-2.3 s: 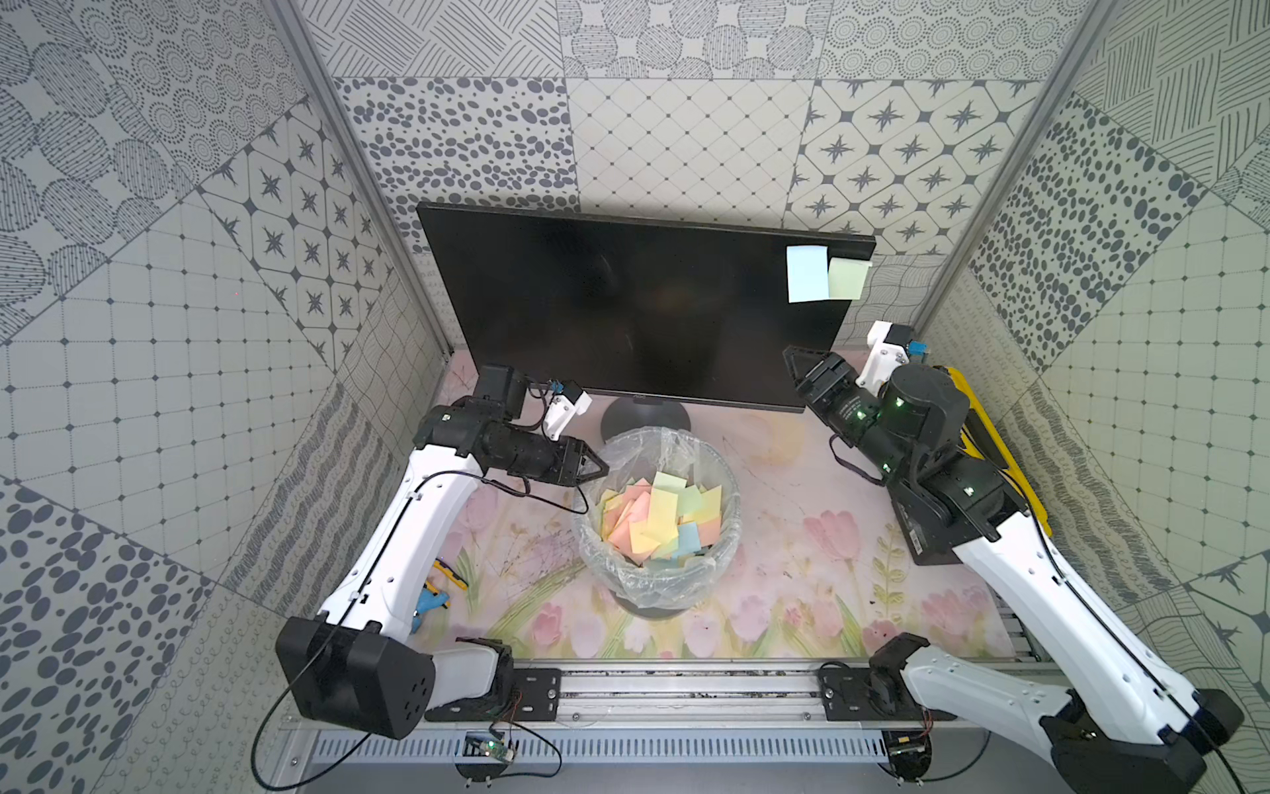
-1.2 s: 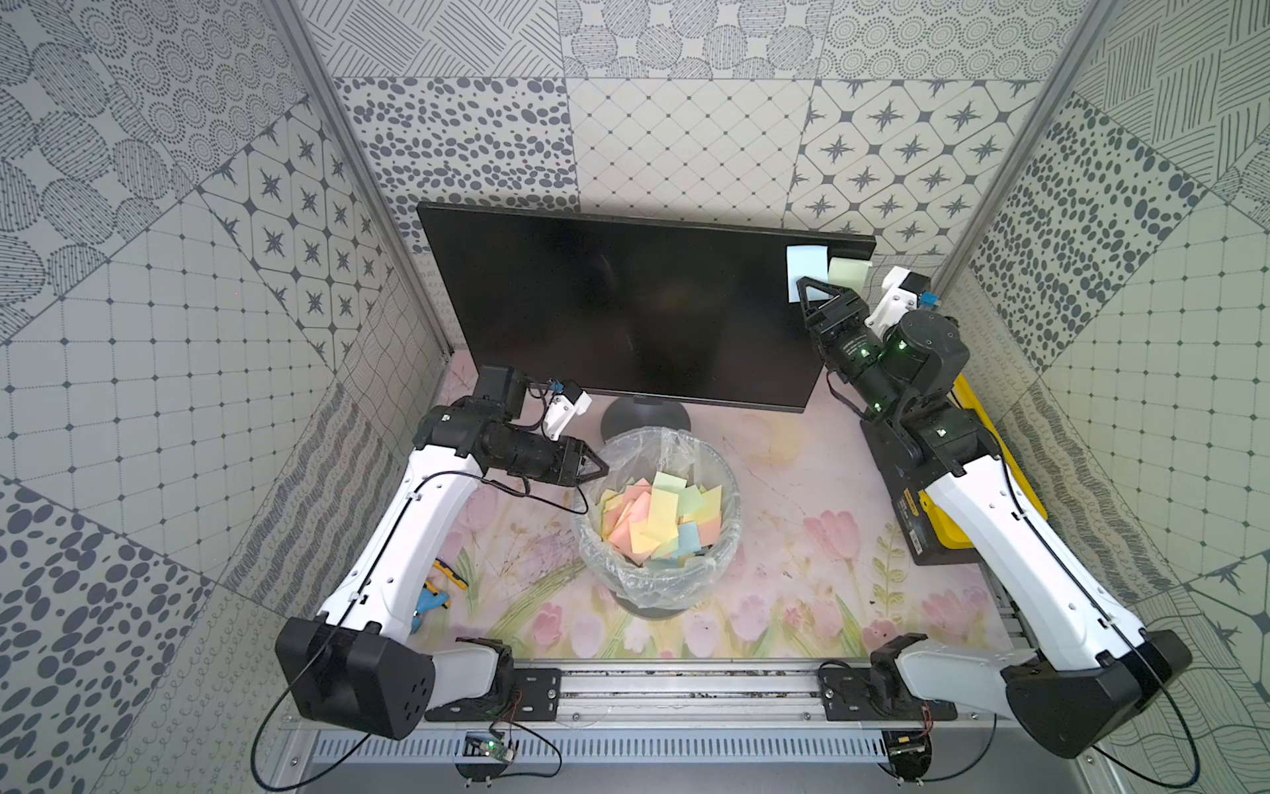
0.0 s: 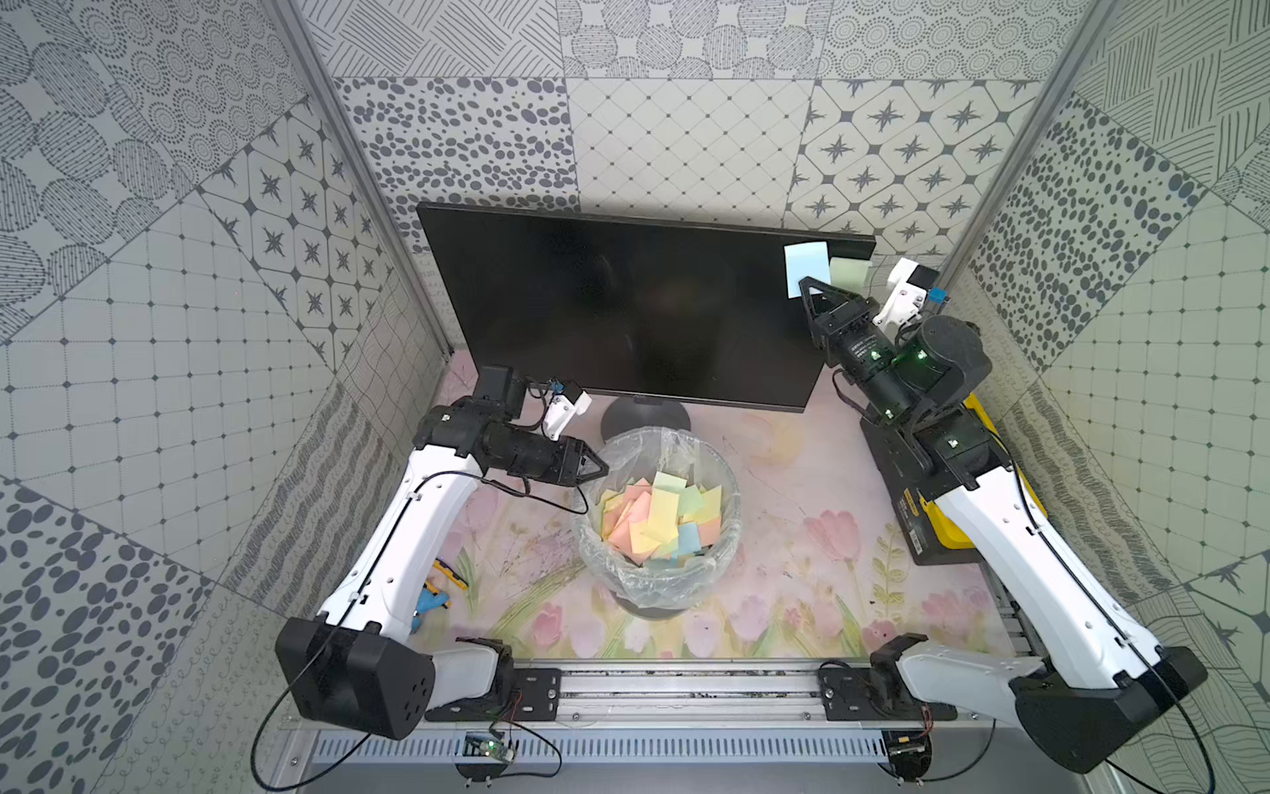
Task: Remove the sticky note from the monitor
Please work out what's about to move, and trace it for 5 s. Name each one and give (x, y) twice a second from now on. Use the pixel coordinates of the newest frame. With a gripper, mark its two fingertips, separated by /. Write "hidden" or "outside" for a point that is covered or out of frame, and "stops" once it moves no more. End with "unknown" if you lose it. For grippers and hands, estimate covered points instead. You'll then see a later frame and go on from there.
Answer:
light blue sticky note: (808, 270) (736, 308) (647, 464) (655, 486) (657, 496) (657, 503) stops
right gripper: (800, 282)/(806, 276) (732, 322)/(738, 316) (651, 478)/(653, 472) (656, 493)/(658, 487) (707, 451)/(711, 445) (769, 395)/(776, 389) (831, 339)/(841, 333) (840, 321)/(850, 314) (848, 303)/(858, 295) (853, 291)/(863, 283) (852, 289)/(862, 282)

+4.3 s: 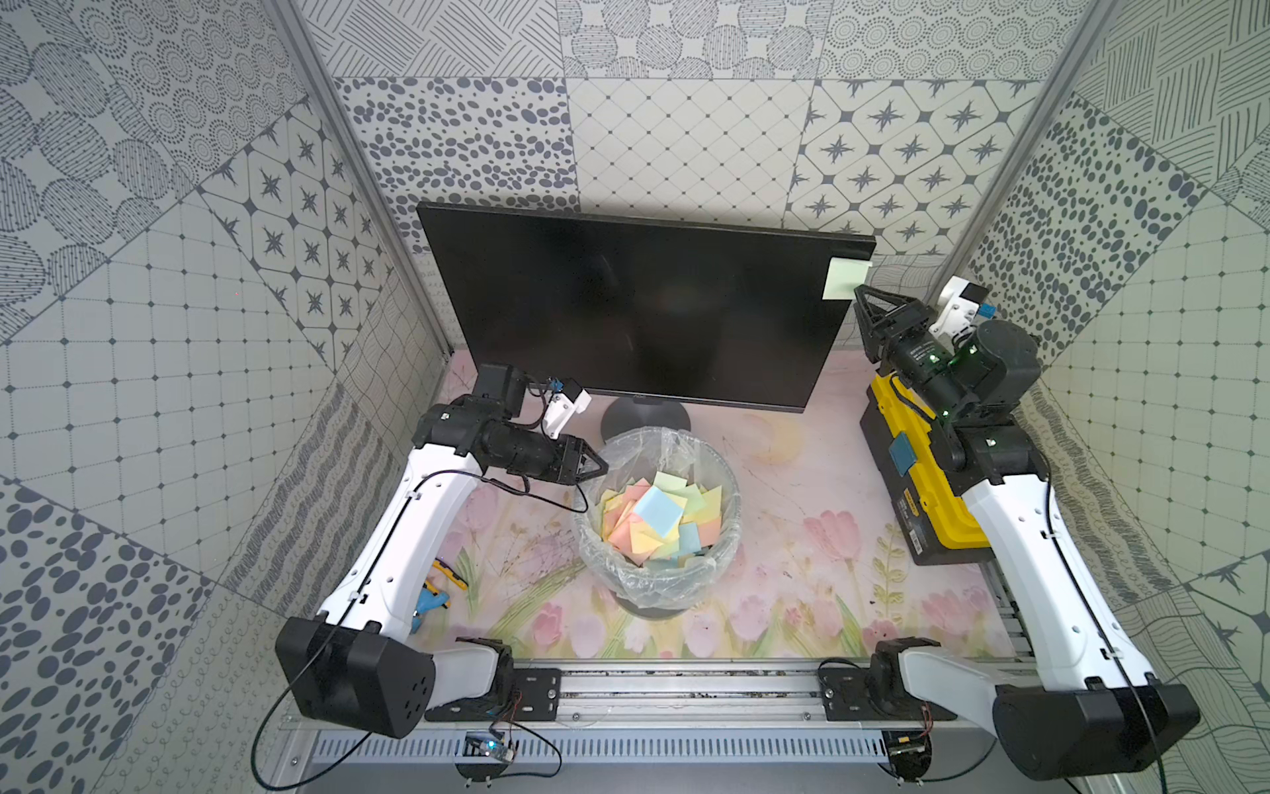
pale green sticky note: (847, 280) (847, 280) (847, 280) (849, 280) (848, 280) (854, 281) (835, 300) (721, 418) (657, 499) (658, 516) (661, 522)
right gripper: (853, 292)/(863, 284) (852, 290)/(862, 283) (849, 289)/(858, 283) (850, 280)/(858, 274) (850, 284)/(858, 280) (859, 290)/(866, 285) (845, 311)/(851, 305) (732, 422)/(735, 417) (666, 497)/(668, 492) (658, 510)/(664, 500) (677, 494)/(701, 476)

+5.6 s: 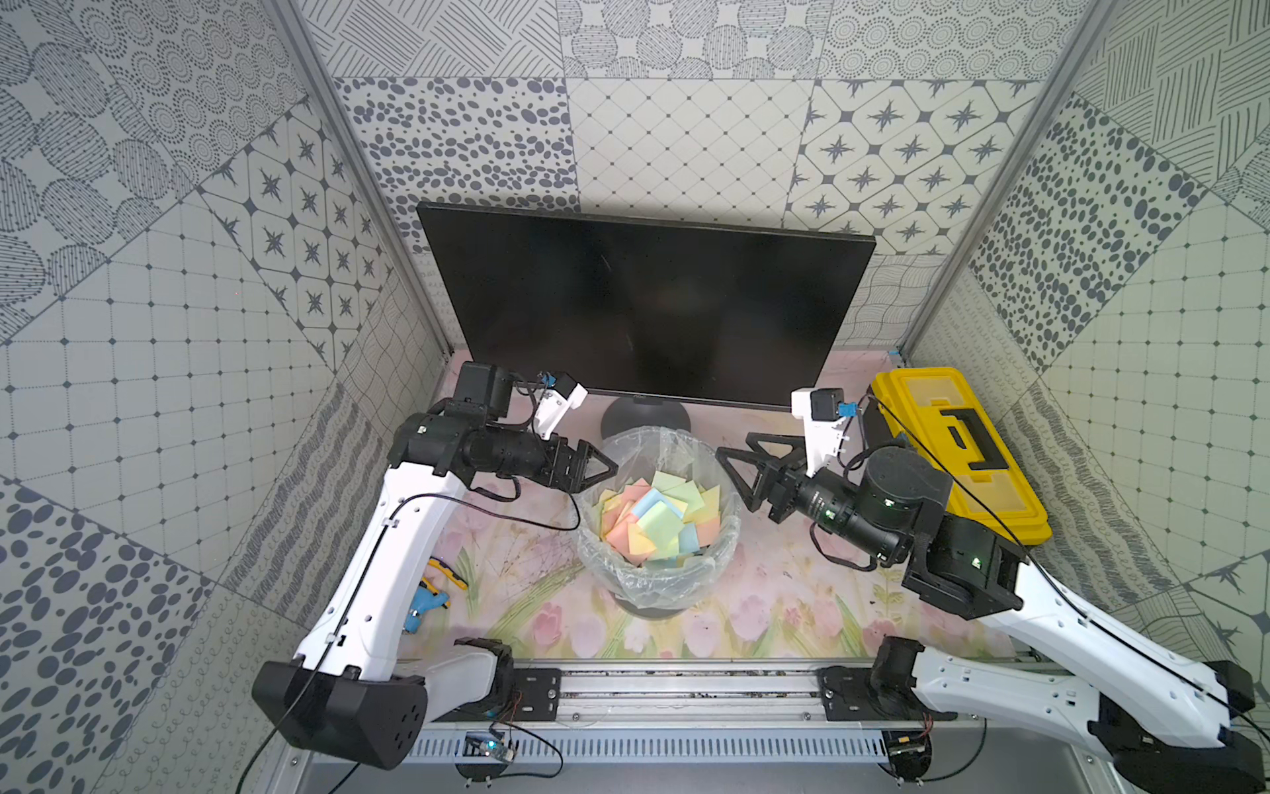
left gripper: (617, 468)/(591, 449) (576, 450)/(530, 428) (529, 450)/(484, 435) (529, 488)/(500, 478) (554, 497)/(528, 487) (571, 489)/(546, 483) (577, 482)/(554, 478) (580, 473)/(556, 476) stops
right gripper: (716, 451)/(748, 437) (765, 441)/(804, 432) (806, 436)/(852, 437) (806, 462)/(856, 467) (795, 475)/(843, 488) (800, 475)/(846, 489) (809, 466)/(851, 479) (817, 463)/(856, 473) (815, 462)/(856, 468) (814, 449)/(855, 455) (811, 445)/(854, 450)

